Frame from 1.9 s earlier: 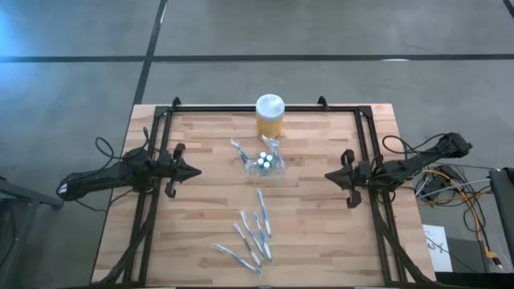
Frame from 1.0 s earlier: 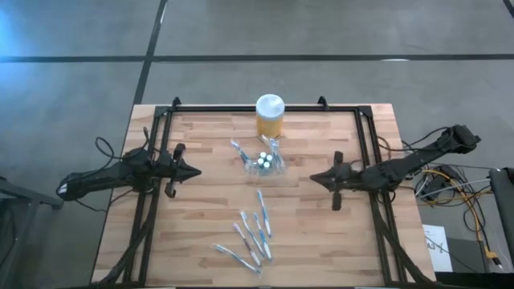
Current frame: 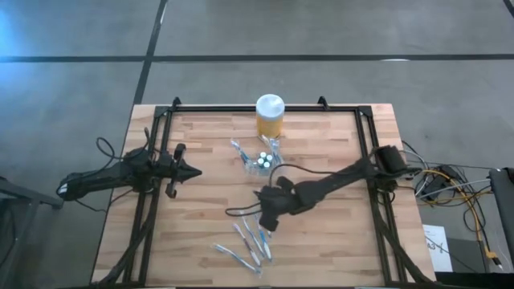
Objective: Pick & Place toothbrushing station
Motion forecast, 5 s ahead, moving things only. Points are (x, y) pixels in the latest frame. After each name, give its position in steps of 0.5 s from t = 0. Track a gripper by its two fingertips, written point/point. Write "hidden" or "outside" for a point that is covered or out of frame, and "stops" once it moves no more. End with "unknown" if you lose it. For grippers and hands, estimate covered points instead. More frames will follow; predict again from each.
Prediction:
blue and white toothbrush: (264, 214) (264, 214) (269, 207) (271, 203) (267, 200) (259, 196) (251, 192) (244, 189) (241, 189) (237, 186) (233, 183)
robot's left gripper: (201, 173)/(201, 173) (201, 173)/(201, 173) (201, 173)/(201, 173) (201, 172)/(201, 173) (201, 175)/(201, 177) (212, 177)/(208, 189) (224, 171)/(221, 185) (235, 172)/(232, 186) (235, 172)/(233, 183) (234, 178)/(233, 179) (233, 180)/(233, 181)
robot's right gripper: (263, 206)/(266, 200) (262, 209)/(267, 199) (266, 205)/(267, 204) (261, 201)/(261, 201) (252, 198)/(252, 198) (249, 188)/(249, 188) (240, 181)/(240, 180) (233, 182)/(233, 181) stops

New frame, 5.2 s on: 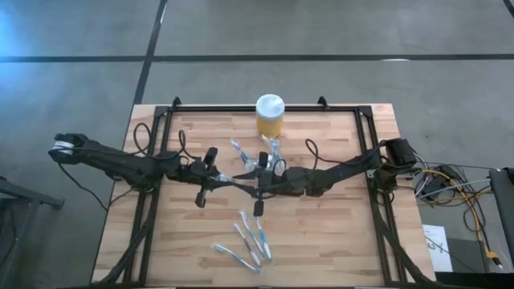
blue and white toothbrush: (232, 183) (225, 180) (245, 180) (290, 187) (294, 187) (296, 188) hidden (307, 188) stops
robot's left gripper: (233, 180)/(233, 181) (231, 179)/(230, 179) (211, 176)/(211, 176) (204, 176)/(204, 176) (208, 177)/(207, 179) (208, 180)/(208, 182) stops
robot's right gripper: (232, 183)/(233, 178) (234, 180)/(236, 169) (262, 179)/(263, 169) (296, 174)/(296, 174) (306, 181)/(308, 178) (284, 190)/(284, 186) (290, 193)/(290, 193) (317, 213)/(317, 213) (310, 197)/(310, 197) (302, 187)/(308, 179) (302, 188)/(309, 180)

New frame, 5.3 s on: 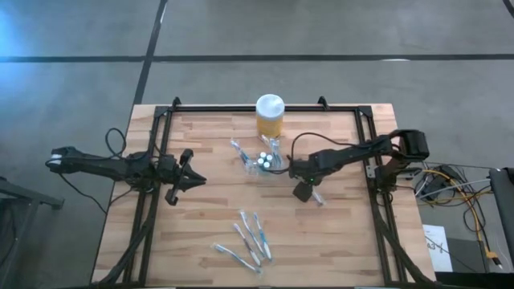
blue and white toothbrush: (310, 186) (307, 188) (294, 188) (265, 189) (247, 193) (240, 194) (237, 193) (233, 192) (220, 187) (201, 179) (188, 172)
robot's left gripper: (208, 181)/(208, 184) (208, 181)/(208, 184) (208, 180)/(207, 183) (213, 182)/(211, 187) (224, 180)/(220, 195) (228, 179)/(223, 194) (228, 181)/(225, 193) (226, 187)/(226, 189) (221, 184)/(220, 185) (203, 176)/(202, 177) (191, 169)/(191, 170)
robot's right gripper: (303, 189)/(309, 181) (304, 188)/(304, 187) (288, 191)/(288, 191) (248, 196)/(248, 195) (233, 195)/(233, 194) (228, 194)/(228, 193) (224, 193)/(224, 193) (224, 192)/(224, 190) (230, 192)/(230, 184) (264, 185)/(263, 179) (304, 168)/(304, 168)

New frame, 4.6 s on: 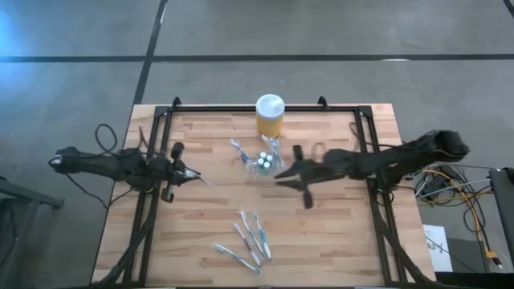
blue and white toothbrush: (198, 177) (186, 170) (186, 164) (188, 159) (194, 155) (212, 156) (229, 156) (244, 157) (248, 158) stops
robot's left gripper: (200, 174)/(200, 176) (190, 168)/(190, 169) (177, 167)/(177, 168) (182, 166)/(181, 167) (199, 151)/(199, 152) (241, 148)/(241, 149) (241, 147)/(241, 148) (247, 153)/(247, 154) (253, 155)/(253, 156) (252, 156)/(254, 159) (251, 155)/(254, 161)
robot's right gripper: (274, 183)/(274, 179) (307, 168)/(307, 168) (320, 166)/(320, 166) (316, 168)/(316, 168) stops

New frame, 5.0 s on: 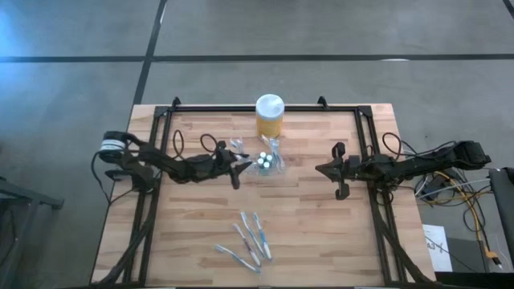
robot's left gripper: (251, 155)/(254, 161) (241, 152)/(245, 164) (217, 163)/(214, 178) (199, 176)/(199, 177) (196, 180)/(196, 180) (199, 182)/(199, 182) stops
robot's right gripper: (315, 168)/(315, 168) (315, 168)/(315, 168) (315, 168)/(315, 168) (314, 171)/(314, 171) (314, 171)/(314, 171) (302, 180)/(302, 180) (284, 207)/(284, 207) (276, 228)/(276, 227) (257, 233)/(263, 225) stops

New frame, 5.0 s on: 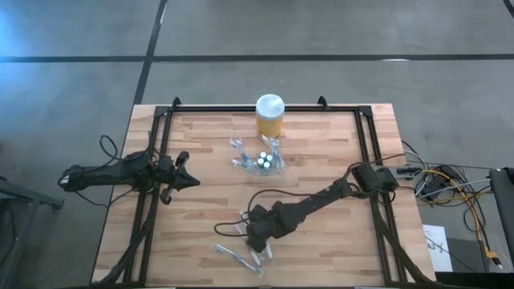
blue and white toothbrush: (263, 235) (268, 226) (259, 216) (288, 195) (318, 175) (320, 172) (307, 162) (288, 151) (284, 154) (280, 157) (279, 160)
robot's right gripper: (259, 231)/(264, 224) (261, 223)/(261, 222) (251, 213)/(251, 213) (282, 194)/(282, 194) (315, 175)/(315, 175) (325, 172)/(325, 172) (302, 159)/(302, 159) (289, 146)/(289, 145) (284, 148)/(284, 147) (280, 152)/(280, 152) (281, 156)/(281, 156)

